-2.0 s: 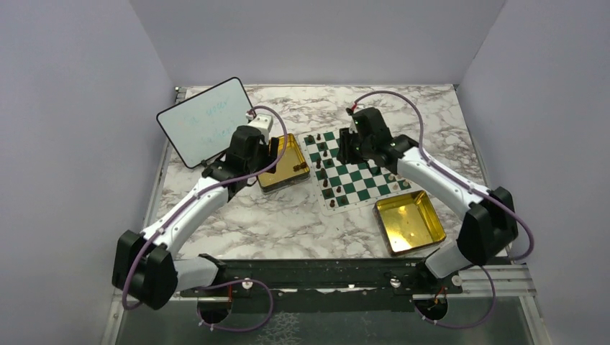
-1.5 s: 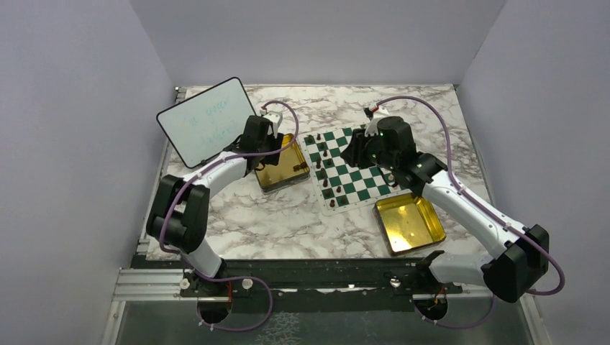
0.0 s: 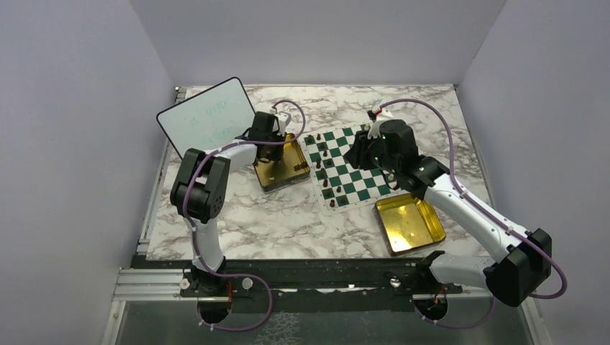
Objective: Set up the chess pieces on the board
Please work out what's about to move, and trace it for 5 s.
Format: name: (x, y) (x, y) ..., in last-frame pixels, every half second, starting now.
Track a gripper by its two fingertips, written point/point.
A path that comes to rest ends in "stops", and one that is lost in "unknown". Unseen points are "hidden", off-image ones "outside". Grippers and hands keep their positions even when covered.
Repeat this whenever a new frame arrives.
dark brown chess piece: hidden hidden hidden (292, 153) (298, 144) (299, 145) (300, 153) (302, 148) stops
robot's left gripper: (280, 154)/(283, 155) (281, 156)/(281, 156) (284, 160)/(284, 160) (293, 156)/(293, 156) (299, 143)/(299, 143) (298, 149)/(298, 149) (299, 155)/(299, 155) (302, 151)/(302, 151) stops
robot's right gripper: (346, 155)/(354, 153) (343, 158)/(352, 156) (330, 163)/(337, 160) (315, 154)/(320, 155) (312, 146)/(312, 150) (315, 152)/(320, 147) (314, 158)/(321, 147) (306, 157)/(314, 142) (301, 157)/(310, 143) (298, 155)/(305, 144) (300, 151)/(303, 147)

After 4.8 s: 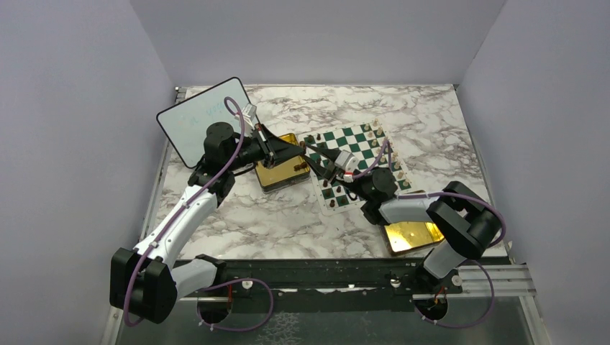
dark brown chess piece: (303, 147) (302, 148) (307, 166) hidden hidden hidden hidden hidden hidden hidden hidden
robot's left gripper: (302, 148)/(302, 148) (301, 150)/(301, 150) (287, 156)/(287, 156) (271, 166)/(271, 166) (260, 162)/(260, 162) (253, 163)/(253, 163) stops
robot's right gripper: (299, 153)/(304, 145) (303, 154)/(305, 151) (309, 170)/(311, 168) (338, 212)/(340, 211) (356, 239)/(358, 238) (353, 246)/(355, 245) (355, 250)/(356, 249) (352, 250)/(354, 248) (351, 250)/(355, 247) (351, 248)/(353, 246) (341, 228)/(343, 227)

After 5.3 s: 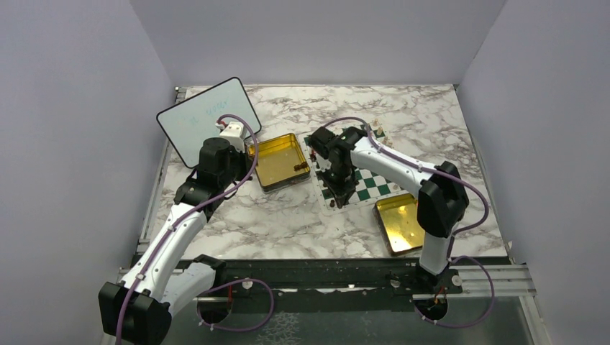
robot's left gripper: (251, 162)/(251, 162) (252, 162)/(252, 162) (252, 162)/(252, 162) (252, 162)/(252, 162) (252, 162)/(252, 162) (252, 162)/(252, 162) (253, 162)/(253, 162) (271, 166)/(271, 166) (289, 179)/(289, 179) (297, 188)/(297, 188) (298, 189)/(298, 189)
robot's right gripper: (341, 205)/(343, 204) (340, 175)/(342, 174) (334, 176)/(336, 175) (333, 172)/(335, 171) (333, 173)/(335, 172) (331, 173)/(336, 172) (330, 173)/(339, 171) (328, 157)/(336, 154) (314, 176)/(315, 165) (299, 187)/(297, 172) (298, 191)/(296, 184)

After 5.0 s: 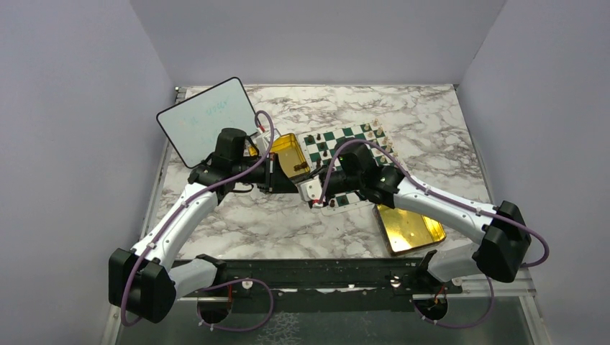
robot's left gripper: (298, 189)/(298, 189) (296, 184)/(300, 185) (289, 166)/(297, 167) (291, 156)/(297, 156) (294, 159)/(298, 158) (300, 161)/(300, 161) (301, 160)/(301, 160) (318, 164)/(318, 165) (338, 169)/(338, 169) (337, 175)/(337, 175) (338, 176)/(338, 176)
robot's right gripper: (298, 192)/(296, 183) (298, 188)/(297, 183) (295, 171)/(297, 167) (294, 167)/(296, 163) (294, 166)/(297, 162) (295, 167)/(298, 163) (312, 180)/(327, 167) (367, 158)/(387, 158) (380, 159)/(398, 163) (382, 160)/(401, 165) (385, 160)/(404, 165)

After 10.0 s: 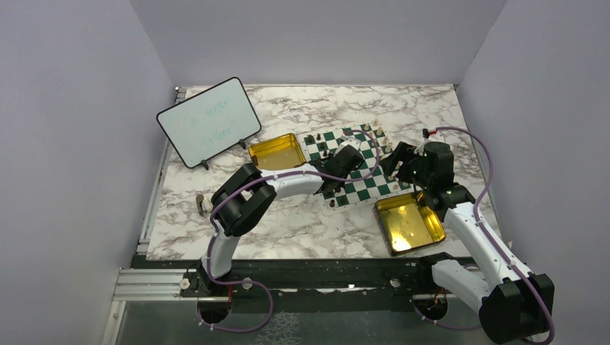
robot's left gripper: (335, 176)/(336, 176) (334, 176)/(336, 177) (336, 175)/(338, 175) (336, 176)/(338, 177) (335, 173)/(342, 176) (337, 163)/(345, 166) (287, 137)/(296, 139) (261, 147)/(269, 148) (258, 156)/(266, 157) stops
robot's right gripper: (382, 161)/(401, 166) (382, 161)/(400, 166) (382, 161)/(400, 166) (382, 161)/(400, 166) (382, 161)/(400, 166) (381, 162)/(398, 167) (371, 163)/(386, 168) stops

